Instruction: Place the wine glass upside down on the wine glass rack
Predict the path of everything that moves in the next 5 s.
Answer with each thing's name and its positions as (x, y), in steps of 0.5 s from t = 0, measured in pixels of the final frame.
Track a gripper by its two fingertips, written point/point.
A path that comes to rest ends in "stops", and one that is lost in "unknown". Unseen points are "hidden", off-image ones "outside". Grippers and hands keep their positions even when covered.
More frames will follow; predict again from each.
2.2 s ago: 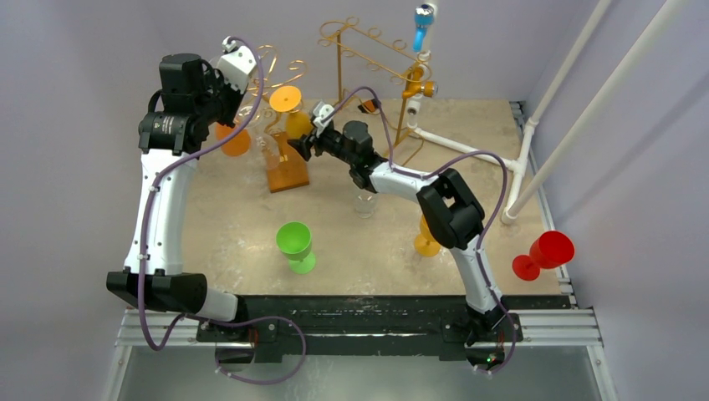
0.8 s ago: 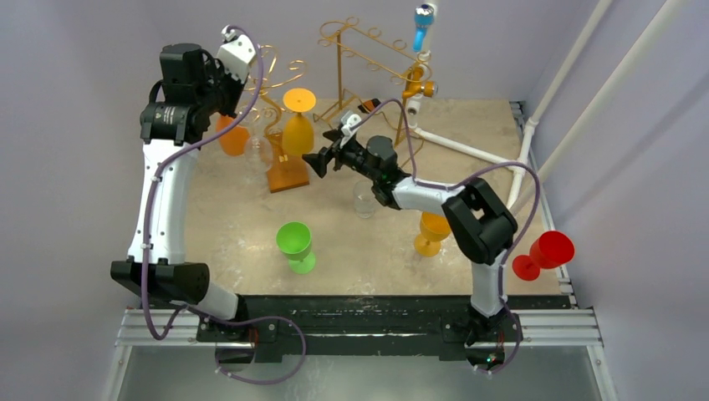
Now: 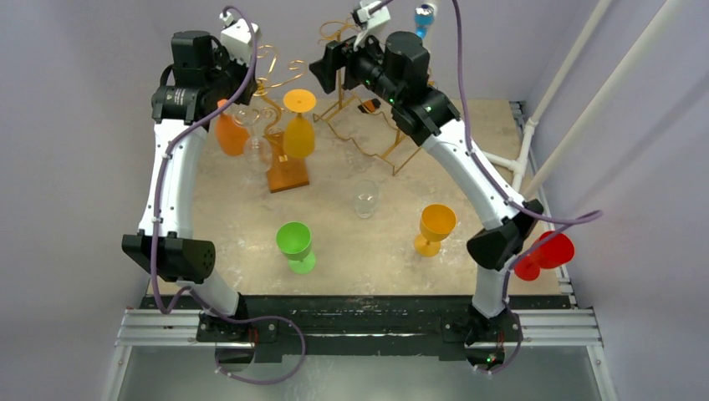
yellow wine glass: (298, 126) (298, 126) (298, 126) (298, 126) (299, 126) (299, 128) (298, 130) (289, 129) (283, 127) stops
dark orange wine glass: (228, 128) (228, 128) (228, 128) (229, 128) (231, 127) (231, 126) (231, 123) (230, 117) stops
clear stemmed glass: (256, 142) (256, 142) (256, 142) (257, 142) (258, 142) (256, 141) (253, 139) (248, 135) (243, 133) stops
robot's right gripper: (312, 65)/(340, 51) (309, 89)/(332, 81) (299, 75)/(319, 70) (295, 74)/(309, 71) (296, 73)/(302, 72) (298, 75)/(304, 75) (300, 79)/(306, 79) (292, 100)/(292, 100) (294, 118)/(301, 117) (307, 85)/(326, 84) (298, 77)/(311, 77)

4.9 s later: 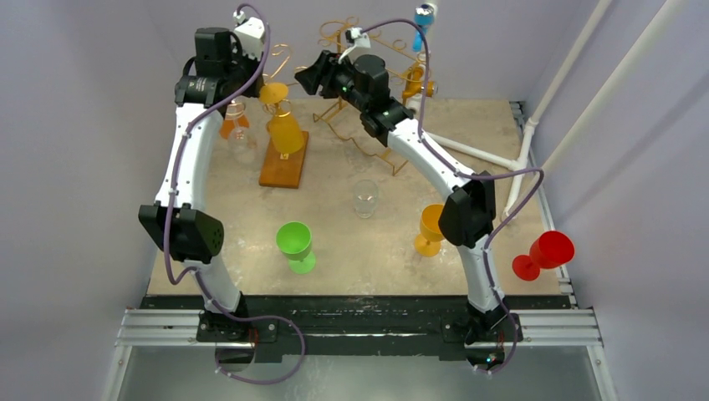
robot's left gripper: (258, 80)/(264, 82) (258, 81)/(263, 83) (265, 80)/(269, 82) (266, 79)/(270, 81) (265, 78)/(273, 82) (260, 73)/(278, 81) (243, 61)/(266, 73) (241, 66)/(264, 78) (241, 68)/(263, 79) stops
robot's right gripper: (296, 75)/(312, 75) (305, 74)/(307, 75) (311, 83)/(312, 84) (297, 101)/(317, 104) (300, 133)/(324, 121) (290, 152)/(309, 133) (282, 143)/(302, 122) (276, 140)/(295, 120) (274, 140)/(291, 122) (286, 138)/(303, 122) (291, 143)/(307, 125)

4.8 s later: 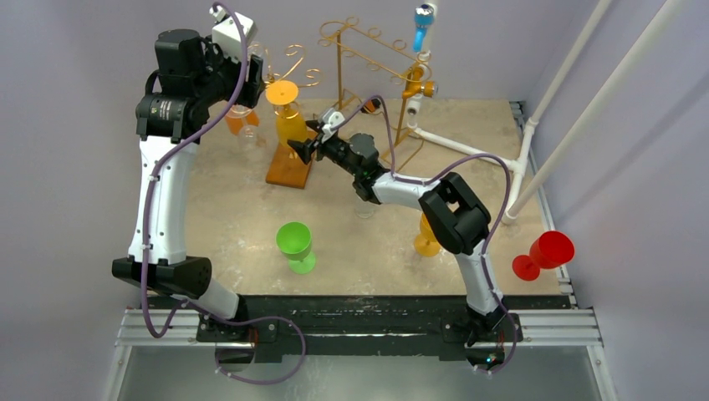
yellow wine glass: (288, 117) (290, 117) (291, 126) (294, 129) stops
robot's left gripper: (242, 73)/(264, 84) (242, 73)/(263, 83) (241, 72)/(263, 83) (241, 72)/(263, 83) (250, 86)/(268, 95) (252, 85)/(269, 95) (255, 91)/(272, 102) (253, 93)/(264, 101) (257, 89)/(269, 98) (262, 85)/(271, 92) (259, 88)/(265, 94)
robot's right gripper: (289, 140)/(305, 123) (292, 141)/(308, 123) (294, 149)/(309, 130) (297, 151)/(312, 132) (298, 152)/(313, 133) (303, 151)/(323, 129) (311, 159)/(332, 137) (319, 109)/(343, 96) (319, 86)/(345, 77) (321, 87)/(347, 79) (320, 73)/(347, 66)

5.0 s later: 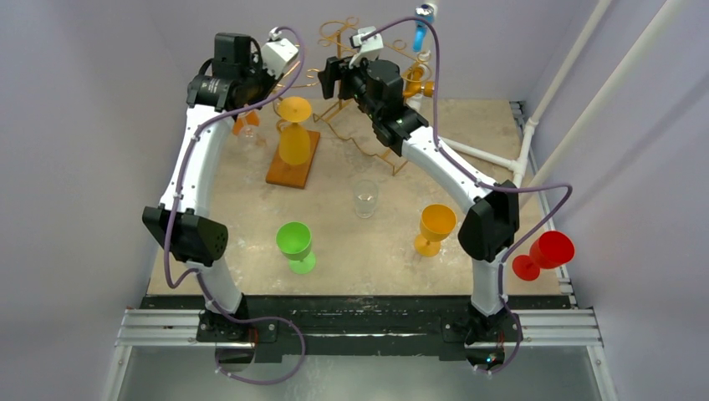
yellow wine glass: (295, 134) (295, 134) (295, 134) (295, 134) (292, 137) (284, 140) (269, 143) (256, 147) (254, 151) (257, 154) (254, 143)
gold rack with wooden base: (281, 123) (281, 123) (281, 123) (281, 123) (284, 124) (286, 127) (288, 130) stops
dark orange wine glass: (239, 107) (239, 107) (239, 107) (239, 107) (242, 104) (245, 101) (252, 97) (258, 94) stops
robot's left gripper: (259, 87)/(265, 93) (259, 88)/(262, 90) (260, 88)/(262, 91) (259, 88)/(262, 90) (261, 88)/(263, 91) (260, 88)/(263, 90) (260, 85)/(262, 87) (260, 81)/(262, 83) (260, 80)/(266, 86) (250, 73)/(271, 93) (251, 76)/(270, 95)
robot's right gripper: (320, 73)/(347, 66) (315, 76)/(340, 70) (314, 67)/(325, 66) (315, 69)/(319, 69) (318, 75)/(321, 75) (318, 84)/(321, 84) (315, 100)/(316, 100) (303, 114)/(304, 114) (299, 123)/(311, 122) (306, 128)/(322, 127) (312, 122)/(330, 120)

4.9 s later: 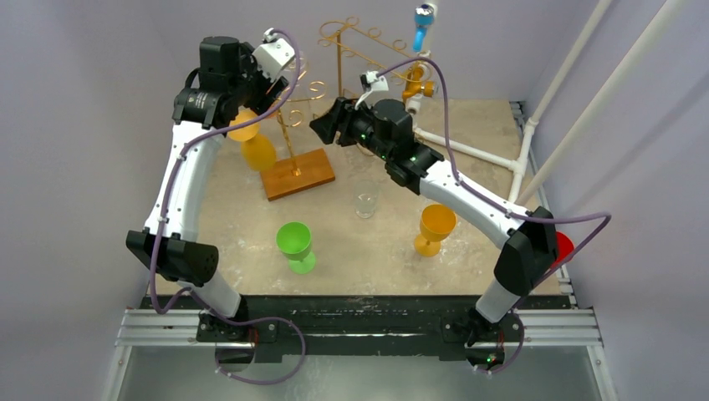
clear wine glass: (366, 198) (366, 198) (366, 198) (365, 198) (353, 186) (327, 153) (312, 142) (302, 136) (293, 135) (286, 141) (281, 148)
robot's left gripper: (250, 76)/(270, 95) (250, 72)/(272, 91) (236, 70)/(274, 93) (223, 76)/(263, 100) (235, 97)/(270, 120) (272, 128)/(298, 150) (287, 142)/(307, 158) (292, 139)/(294, 140) (270, 118)/(273, 122) (262, 108)/(264, 113) (262, 110)/(264, 116)
robot's right gripper: (312, 123)/(329, 121) (334, 129)/(353, 126) (354, 177)/(372, 173) (351, 197)/(361, 192) (355, 182)/(356, 182) (342, 132)/(343, 131) (322, 130)/(323, 130) (311, 139)/(311, 138) (306, 157)/(316, 146) (309, 150)/(331, 131) (294, 162)/(308, 139)

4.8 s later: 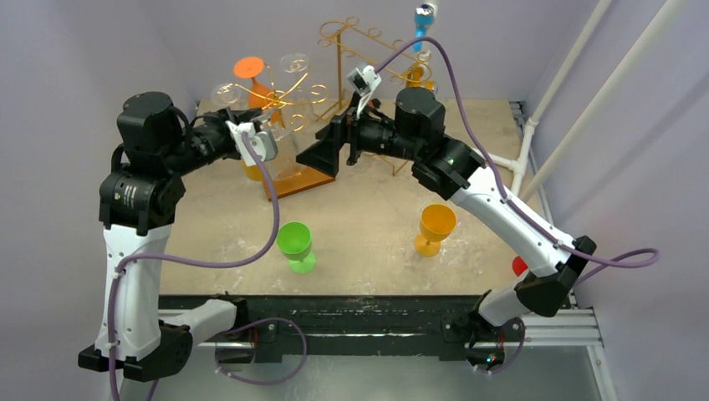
clear wine glass: (281, 150) (279, 144) (276, 141) (290, 140) (321, 132) (321, 129) (318, 127) (311, 123) (310, 127) (306, 126) (302, 125)
robot's left gripper: (261, 109)/(263, 115) (262, 112)/(264, 118) (261, 109)/(262, 114) (251, 88)/(270, 132) (233, 68)/(270, 108) (225, 68)/(267, 101) (228, 71)/(269, 103) (230, 83)/(268, 114) (234, 89)/(268, 117) stops
robot's right gripper: (297, 156)/(316, 134) (280, 165)/(290, 141) (261, 181)/(269, 157) (277, 181)/(285, 160) (310, 161)/(325, 144) (310, 152)/(325, 136) (303, 149)/(318, 134) (294, 147)/(309, 134) (295, 149)/(309, 135) (292, 147)/(305, 132) (288, 152)/(301, 135)

